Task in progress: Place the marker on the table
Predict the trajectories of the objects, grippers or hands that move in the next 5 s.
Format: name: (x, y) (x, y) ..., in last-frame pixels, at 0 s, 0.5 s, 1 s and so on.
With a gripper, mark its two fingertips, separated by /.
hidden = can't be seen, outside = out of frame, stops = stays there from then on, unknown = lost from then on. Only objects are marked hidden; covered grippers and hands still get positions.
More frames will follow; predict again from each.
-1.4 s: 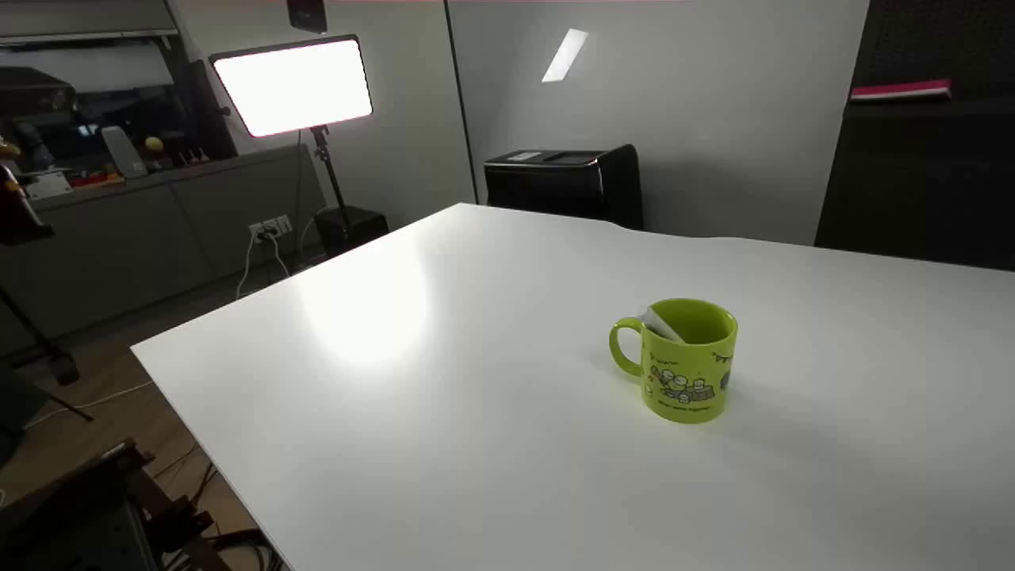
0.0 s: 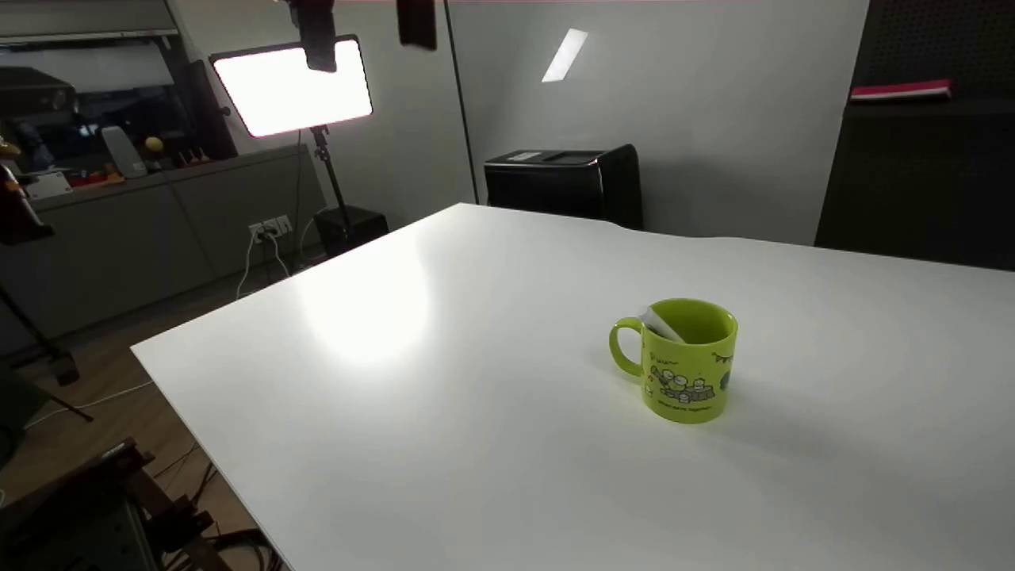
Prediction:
gripper: (419, 49)/(330, 72) (481, 109)/(389, 120) (572, 136)/(462, 144) (684, 163)/(558, 170) (727, 188)/(609, 192) (708, 213)/(605, 214) (697, 216)/(597, 215) (697, 216)/(597, 215) (690, 243)/(592, 240) (684, 287)/(590, 280) (706, 303)/(607, 299)

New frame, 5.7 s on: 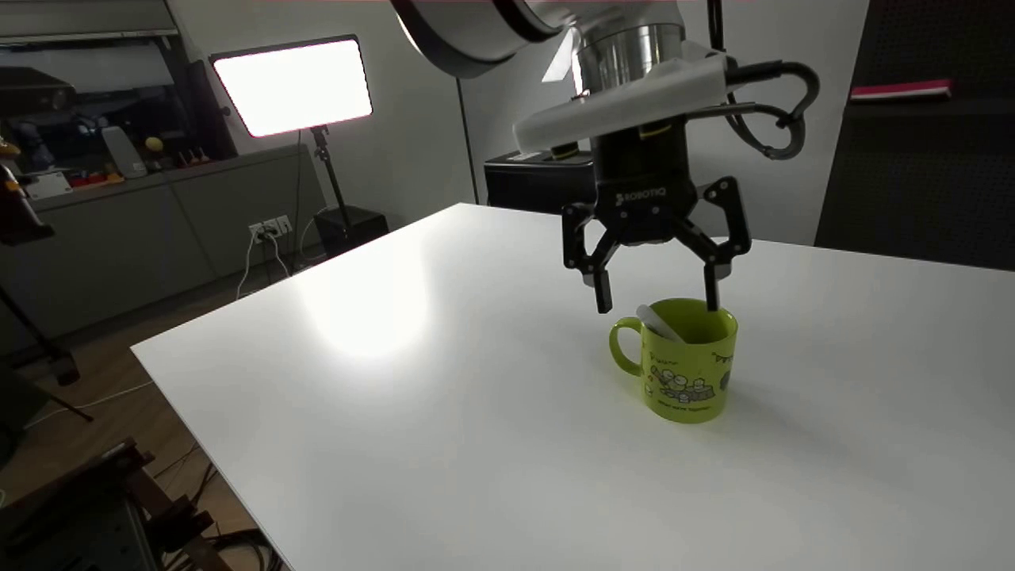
white marker with blue cap: (676, 341) (676, 341) (676, 341) (676, 341) (676, 341) (677, 341) (684, 343) (701, 348) (714, 343) (728, 311) (718, 269)
green cartoon mug: (682, 360) (682, 360) (682, 360) (682, 360) (682, 360) (683, 360) (689, 360) (702, 361) (711, 361) (725, 354) (731, 351)
gripper: (710, 310)/(611, 313) (731, 327)/(627, 332) (734, 325)/(630, 332) (736, 321)/(635, 329) (738, 325)/(637, 333) (737, 315)/(638, 325) (722, 317)/(650, 326) (698, 328)/(676, 330) (709, 323)/(689, 325) (726, 285)/(706, 289) (719, 243)/(698, 247)

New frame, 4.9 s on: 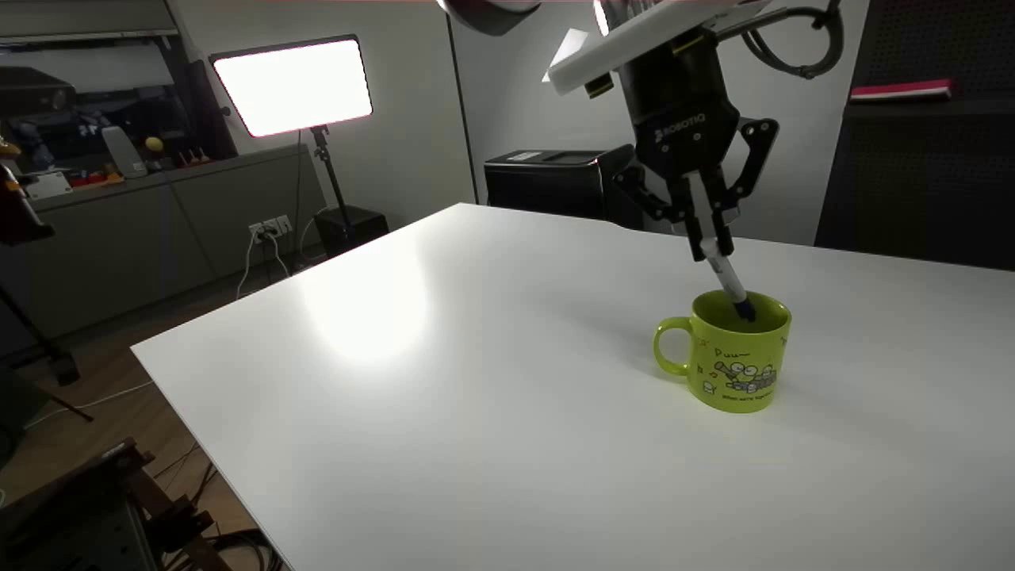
white marker with blue cap: (728, 281) (692, 237) (647, 224) (606, 246) (569, 278) (560, 307) (571, 329) (575, 343) stops
gripper: (726, 255)/(705, 259) (689, 208)/(670, 212) (643, 198)/(626, 201) (605, 226)/(590, 228) (559, 271)/(546, 272) (562, 293)/(549, 294) (583, 297)/(559, 300) (602, 294)/(543, 301) (611, 274)/(537, 282) (594, 274)/(524, 276) unknown

